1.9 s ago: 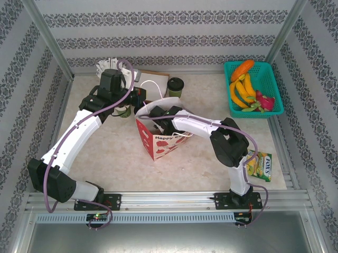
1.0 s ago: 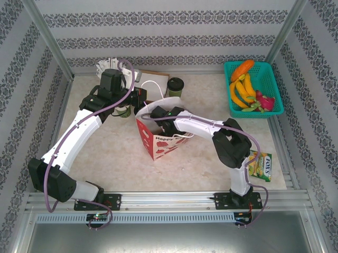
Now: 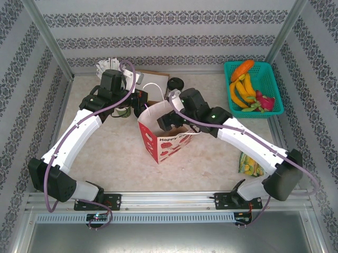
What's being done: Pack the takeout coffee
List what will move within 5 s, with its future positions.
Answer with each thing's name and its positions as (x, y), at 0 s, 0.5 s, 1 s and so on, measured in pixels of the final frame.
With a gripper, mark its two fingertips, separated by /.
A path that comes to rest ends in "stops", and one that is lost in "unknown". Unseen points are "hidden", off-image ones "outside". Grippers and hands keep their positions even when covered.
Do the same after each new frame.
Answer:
red and white paper gift bag: (165, 130) (164, 129) (163, 127) (164, 127) (164, 127) (152, 132) (150, 130) (147, 128) (146, 126) stops
brown pulp cup carrier: (167, 140) hidden hidden hidden hidden hidden hidden hidden (149, 134) stops
robot's left gripper: (148, 96)/(148, 96) (149, 97)/(149, 97) (140, 94)/(155, 99) (121, 119)/(137, 116) (137, 126)/(140, 125) (128, 115)/(130, 115) (134, 99)/(136, 99) (149, 92)/(151, 92) (144, 88)/(152, 91) (118, 87)/(138, 92) (92, 97)/(115, 94)
robot's right gripper: (160, 120)/(177, 110) (174, 93)/(192, 88) (177, 94)/(190, 88) (171, 98)/(184, 88) (167, 105)/(176, 98) (161, 125)/(169, 116) (152, 129)/(160, 120) (149, 125)/(161, 117) (153, 119)/(166, 112) (171, 97)/(185, 92) (173, 87)/(189, 86)

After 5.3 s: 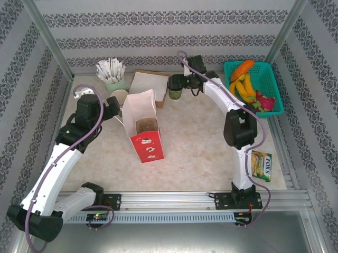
red and white paper gift bag: (143, 126) (139, 124) (140, 125) (140, 125) (141, 125) (142, 125) (150, 125) stops
green coffee cup with black lid: (175, 88) (175, 88) (175, 88) (177, 94) (180, 99) (182, 105) (187, 117) (190, 124) (192, 130) stops
robot's left gripper: (91, 108)/(112, 101) (95, 106)/(115, 98) (118, 92)/(136, 91) (68, 110)/(91, 100) (91, 140)/(110, 130) (108, 156)/(126, 146) (122, 159)/(141, 152) (117, 150)/(135, 141) (114, 151)/(131, 141) (112, 150)/(128, 139) (114, 148)/(130, 138)
robot's right gripper: (172, 83)/(188, 83) (169, 84)/(185, 83) (170, 84)/(185, 84) (169, 87)/(183, 86) (171, 89)/(184, 88) (177, 104)/(190, 102) (183, 116)/(197, 114) (186, 123)/(199, 121) (188, 130)/(203, 128) (188, 131)/(205, 128) (189, 126)/(208, 124)

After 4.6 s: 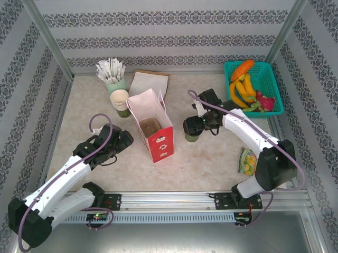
green coffee cup with black lid: (192, 131) (192, 131) (193, 132) (193, 132) (193, 132) (193, 132) (193, 132) (193, 132) (196, 129) (200, 127) (200, 122)
robot's left gripper: (112, 149)/(128, 138) (114, 148)/(130, 137) (115, 149)/(131, 138) (115, 149)/(132, 139) (116, 149)/(132, 139) (116, 149)/(132, 139) (116, 150)/(132, 140) (116, 150)/(133, 140) (116, 148)/(133, 138) (93, 122)/(109, 110) (117, 80)/(134, 82)
robot's right gripper: (187, 129)/(204, 126) (189, 126)/(208, 124) (185, 130)/(204, 128) (185, 131)/(204, 128) (185, 131)/(203, 128) (186, 131)/(204, 128) (185, 131)/(204, 129) (185, 130)/(204, 128) (188, 129)/(204, 127) (196, 125)/(212, 122) (194, 125)/(211, 119)

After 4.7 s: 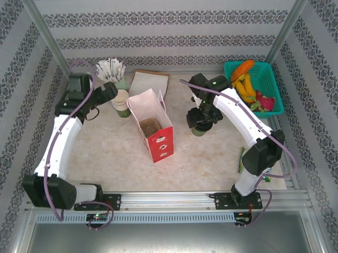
red and white paper gift bag: (152, 125) (154, 126) (157, 127) (160, 129) (160, 129) stops
green coffee cup with black lid: (202, 126) (199, 120) (197, 113) (194, 107) (185, 103) (165, 108) (159, 116) (155, 119) (156, 120) (157, 122) (159, 123)
brown pulp cup carrier: (155, 133) (157, 135) (159, 136) (161, 138) (162, 138) stops
robot's left gripper: (95, 98)/(113, 90) (129, 84)/(142, 91) (141, 94)/(145, 97) (151, 99)/(152, 100) (152, 100)/(153, 101) (153, 101)/(154, 102) (146, 97)/(155, 101) (125, 100)/(141, 102) (135, 118)/(139, 117) (135, 119)/(138, 119) (137, 120)/(141, 120)
robot's right gripper: (195, 126)/(211, 122) (197, 124)/(214, 118) (195, 120)/(213, 115) (192, 111)/(211, 106) (185, 108)/(204, 102) (160, 116)/(179, 107) (156, 122)/(174, 113) (150, 124)/(167, 115) (150, 125)/(167, 116) (152, 125)/(169, 116) (152, 128)/(168, 119)

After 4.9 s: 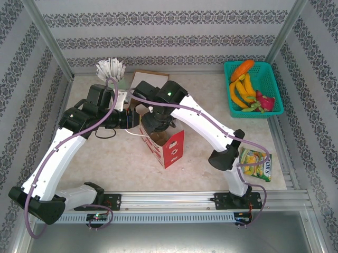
red and white paper gift bag: (161, 131) (163, 131) (165, 132) (168, 132) stops
green coffee cup with black lid: (158, 122) (162, 126) (166, 131) (170, 134) (173, 135) stops
brown pulp cup carrier: (163, 140) hidden hidden hidden hidden hidden hidden hidden (170, 140) stops
robot's left gripper: (138, 120)/(141, 120) (123, 110)/(137, 113) (122, 92)/(139, 96) (134, 91)/(144, 97) (150, 95)/(158, 102) (156, 101)/(161, 106) (157, 103)/(158, 104) (157, 105)/(157, 105) (155, 104)/(155, 104) stops
robot's right gripper: (152, 126)/(168, 117) (156, 136)/(171, 126) (161, 136)/(175, 125) (169, 138)/(184, 128) (170, 138)/(184, 128) (170, 139)/(184, 128) (168, 140)/(182, 130) (171, 144)/(184, 134) stops

